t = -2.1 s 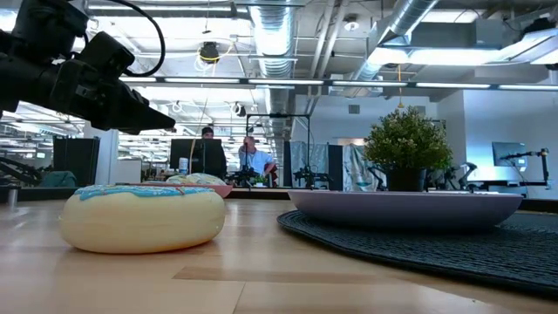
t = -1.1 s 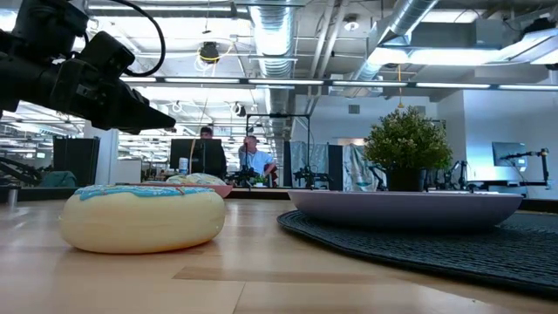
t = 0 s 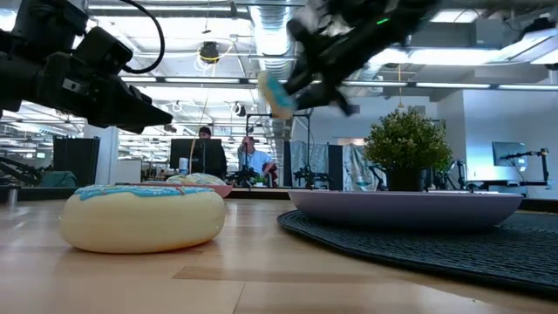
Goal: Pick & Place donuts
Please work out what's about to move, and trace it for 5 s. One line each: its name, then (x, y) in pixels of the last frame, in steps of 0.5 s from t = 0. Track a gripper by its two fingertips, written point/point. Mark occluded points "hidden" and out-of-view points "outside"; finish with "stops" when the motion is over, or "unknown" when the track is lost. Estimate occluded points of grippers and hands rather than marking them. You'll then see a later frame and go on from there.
blue frosted donut: (276, 95) (242, 116) (207, 136) (180, 153) (164, 166) (162, 170) stops
robot's left gripper: (170, 116)/(170, 116) (168, 118)/(168, 118) (165, 122)/(165, 122) (165, 121)/(165, 121) (165, 121)/(165, 121) (165, 122)/(165, 122) (165, 122)/(165, 122) (184, 101)/(183, 100) (201, 102)/(213, 99) (175, 130)/(200, 129) (166, 154)/(193, 154)
robot's right gripper: (279, 99)/(287, 109) (199, 119)/(207, 126) (190, 147)/(198, 153) (187, 147)/(200, 156) (187, 148)/(202, 158) (205, 139)/(220, 149) (247, 135)/(261, 138) (364, 127)/(376, 135) (437, 136)/(449, 150) stops

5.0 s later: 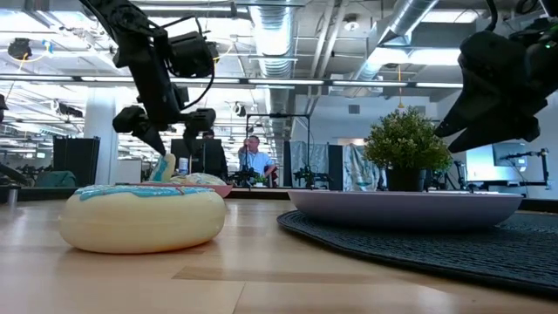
blue frosted donut: (162, 170) (163, 170) (162, 170) (162, 170) (162, 170) (162, 170) (166, 168) (175, 162) (164, 168) (156, 175) (157, 175)
robot's left gripper: (166, 154)/(193, 154) (179, 141)/(204, 141) (157, 147)/(185, 151) (153, 162)/(179, 168) (161, 162)/(177, 166) (162, 162)/(174, 164) (163, 162)/(172, 164) (177, 149)/(182, 151) (167, 159)/(170, 162) (158, 171)/(161, 176) (159, 163)/(166, 173)

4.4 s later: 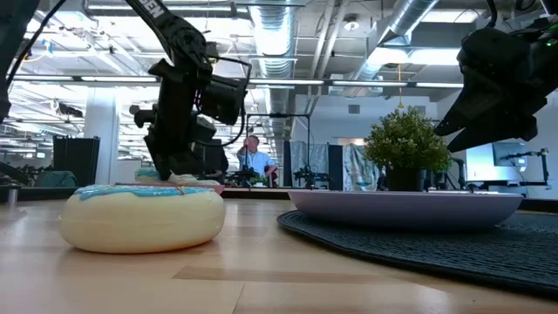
robot's left gripper: (159, 175)/(161, 180) (161, 164)/(167, 173) (161, 137)/(170, 150) (182, 90)/(192, 95) (183, 88)/(188, 86) (181, 62)/(179, 61) (170, 46)/(170, 46) (141, 92)/(141, 92) (138, 85)/(138, 85) (139, 91)/(122, 73) (150, 107)/(126, 93)
robot's right gripper: (438, 135)/(449, 149) (438, 135)/(449, 149) (438, 134)/(448, 149) (438, 134)/(448, 149) (437, 133)/(448, 148) (438, 133)/(447, 148) (432, 133)/(443, 147) (422, 133)/(435, 147) (418, 128)/(431, 144) (417, 132)/(430, 146) (419, 148)/(432, 159)

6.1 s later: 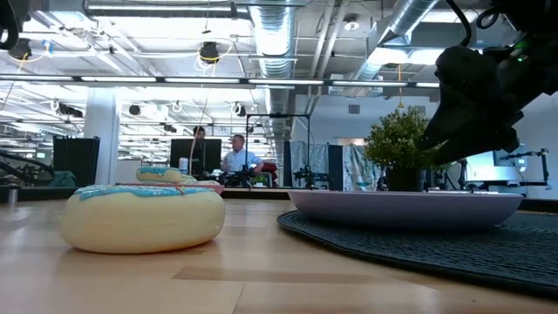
white frosted donut: hidden hidden hidden hidden hidden hidden hidden (104, 104) (289, 114) (339, 157) (337, 165)
robot's left gripper: outside outside outside outside outside outside outside (140, 90)/(138, 74) (289, 129)/(294, 119) (334, 171)/(341, 169) (334, 179)/(341, 175)
robot's right gripper: (419, 149)/(432, 162) (419, 149)/(432, 162) (419, 149)/(432, 163) (419, 149)/(432, 163) (419, 149)/(432, 163) (419, 149)/(432, 163) (419, 148)/(432, 163) (414, 142)/(426, 157) (413, 139)/(423, 155) stops

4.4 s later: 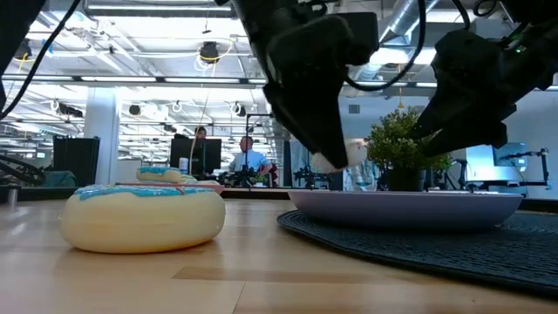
blue frosted donut: (143, 219) (143, 219) (143, 219) (143, 219) (143, 219) (143, 219) (143, 219) (143, 219) (145, 219) (137, 215) (160, 192)
robot's left gripper: (334, 166)/(342, 165) (335, 177)/(343, 173) (331, 194)/(341, 190) (339, 133)/(348, 123) (244, 107)/(242, 90) (187, 89)/(176, 66) (205, 129)/(180, 120) (195, 164)/(161, 158) (194, 213)/(155, 213) (185, 214)/(167, 212) (230, 125)/(219, 116)
robot's right gripper: (411, 138)/(422, 154) (411, 137)/(421, 153) (411, 137)/(421, 153) (414, 139)/(424, 155) (412, 137)/(422, 154) (408, 134)/(419, 152) (402, 135)/(414, 151) stops

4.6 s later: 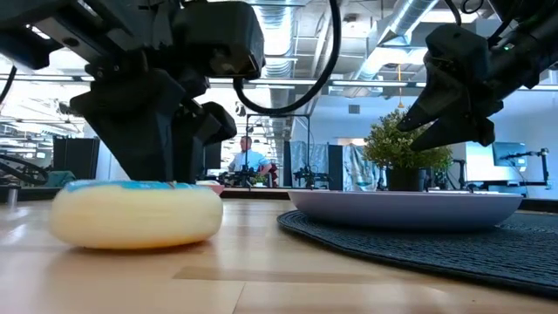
blue frosted donut: (136, 215) (163, 188) (190, 162) (206, 153) (203, 170) stops
robot's left gripper: (183, 214)/(167, 212) (242, 104)/(233, 96) (216, 112)/(217, 111) (207, 164)/(209, 163) (201, 176)/(204, 174) (201, 167)/(205, 165) (199, 134)/(205, 129) (156, 70)/(156, 59) (124, 78)/(122, 67) (129, 76)/(128, 66) (128, 76)/(127, 66)
robot's right gripper: (400, 131)/(411, 148) (400, 131)/(411, 148) (399, 130)/(410, 148) (397, 133)/(408, 149) (398, 133)/(408, 149) (398, 133)/(408, 149) (398, 133)/(408, 149) (397, 133)/(408, 149) (393, 136)/(393, 138) (398, 118)/(398, 118) (426, 96)/(426, 96)

